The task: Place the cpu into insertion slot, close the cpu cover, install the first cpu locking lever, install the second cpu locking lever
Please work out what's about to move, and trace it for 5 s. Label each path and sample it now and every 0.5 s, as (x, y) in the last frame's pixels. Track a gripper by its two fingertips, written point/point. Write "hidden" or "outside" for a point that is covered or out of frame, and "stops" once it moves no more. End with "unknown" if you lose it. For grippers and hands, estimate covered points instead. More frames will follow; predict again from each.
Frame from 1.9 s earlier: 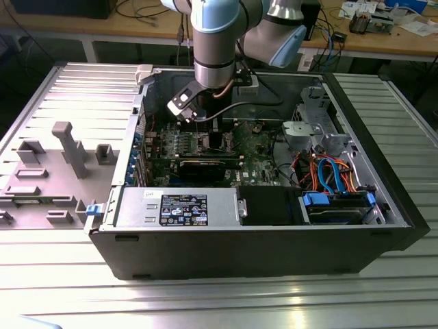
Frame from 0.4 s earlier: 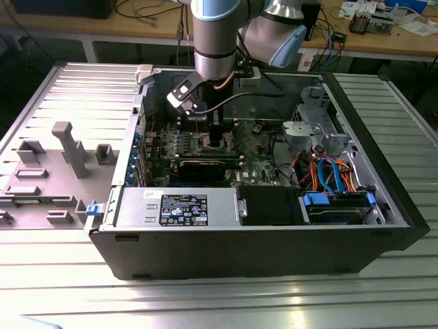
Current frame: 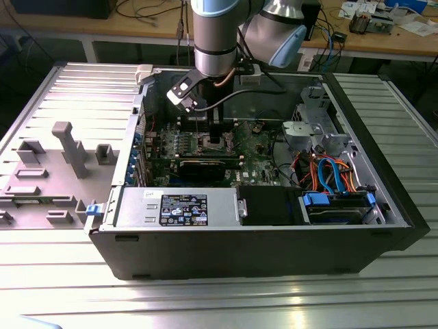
gripper: (215, 145)/(214, 135) (215, 143)/(214, 137) (214, 140)/(214, 140) (214, 140)/(214, 140) (214, 140)/(214, 139) (214, 139)/(214, 139) stops

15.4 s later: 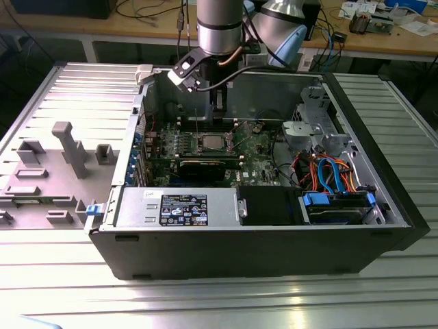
gripper: (217, 128)/(217, 128) (217, 127)/(217, 127) (217, 126)/(217, 126) (217, 124)/(217, 124) (217, 123)/(217, 123) (217, 122)/(217, 122) stops

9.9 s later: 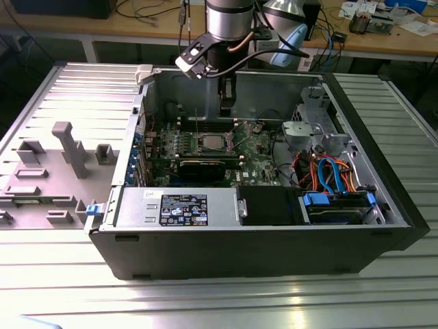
gripper: (224, 120)/(224, 120) (225, 120)/(225, 120) (225, 120)/(225, 120) (226, 120)/(226, 120) (226, 120)/(226, 120) (227, 120)/(227, 120) (229, 120)/(229, 120) (231, 120)/(231, 120) (234, 120)/(233, 120) stops

